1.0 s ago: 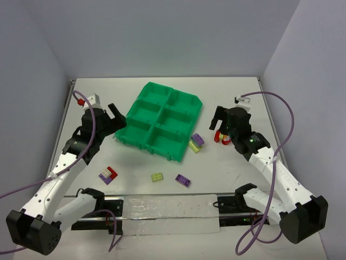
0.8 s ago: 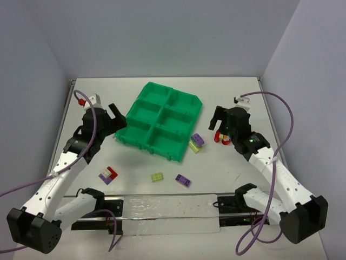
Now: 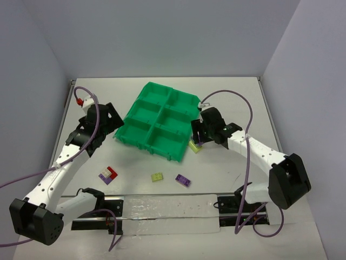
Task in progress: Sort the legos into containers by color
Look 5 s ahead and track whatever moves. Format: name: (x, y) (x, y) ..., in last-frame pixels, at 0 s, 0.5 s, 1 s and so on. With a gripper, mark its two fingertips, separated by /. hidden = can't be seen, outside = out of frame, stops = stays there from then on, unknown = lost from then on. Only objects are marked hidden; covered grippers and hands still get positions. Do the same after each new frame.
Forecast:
purple and lime lego stack: (197, 142) (197, 142) (197, 142) (196, 132) (189, 131) (185, 134) (184, 135) (184, 135) (184, 135) (188, 133) (195, 130)
small lime lego brick: (192, 145) (192, 145) (193, 143) (190, 131) (182, 130) (178, 135) (176, 136) (176, 136) (175, 136) (173, 136) (169, 134)
robot's left gripper: (101, 128)/(118, 119) (100, 129)/(118, 120) (100, 128)/(117, 119) (117, 122)/(133, 117) (145, 122)/(156, 118) (160, 128)/(168, 126) (169, 134)/(174, 131) (170, 135)/(174, 132) (173, 134)/(175, 131) (175, 134)/(175, 134) (169, 133)/(170, 133)
robot's right gripper: (194, 138)/(206, 136) (194, 139)/(203, 136) (195, 139)/(201, 137) (196, 129)/(202, 128) (190, 129)/(195, 127) (185, 132)/(191, 131) (185, 133)/(190, 131) (184, 133)/(189, 131) (184, 133)/(189, 131) (184, 134)/(189, 132) (194, 130)/(199, 128)

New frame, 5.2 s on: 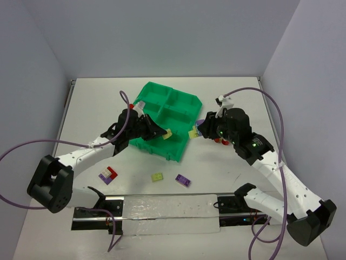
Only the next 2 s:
purple and lime lego stack: (198, 128) (197, 128) (192, 130) (189, 130) (188, 130)
small lime lego brick: (167, 134) (163, 144) stops
robot's left gripper: (165, 132)/(166, 132) (159, 136)/(170, 131) (172, 132)/(178, 129) (179, 136)/(183, 133) (182, 135)/(182, 135)
robot's right gripper: (199, 127)/(205, 126) (199, 126)/(206, 125) (194, 128)/(200, 127) (190, 127)/(196, 127) (189, 127)/(194, 126)

